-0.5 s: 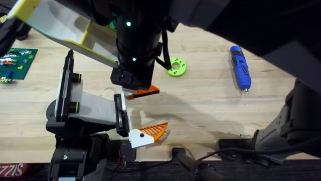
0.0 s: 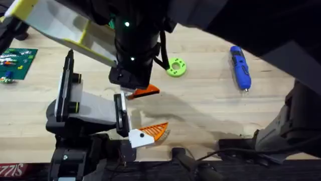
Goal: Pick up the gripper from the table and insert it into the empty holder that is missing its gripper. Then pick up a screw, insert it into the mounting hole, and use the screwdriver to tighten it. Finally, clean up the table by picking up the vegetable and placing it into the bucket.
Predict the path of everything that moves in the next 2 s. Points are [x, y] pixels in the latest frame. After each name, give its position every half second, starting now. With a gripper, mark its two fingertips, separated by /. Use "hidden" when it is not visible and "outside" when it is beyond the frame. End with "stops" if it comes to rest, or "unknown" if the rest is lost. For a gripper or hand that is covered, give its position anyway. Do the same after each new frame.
right gripper: [125, 38]/[108, 22] [126, 39]/[109, 23] [126, 39]/[109, 23] [126, 40]/[110, 26] [125, 42]/[110, 30]

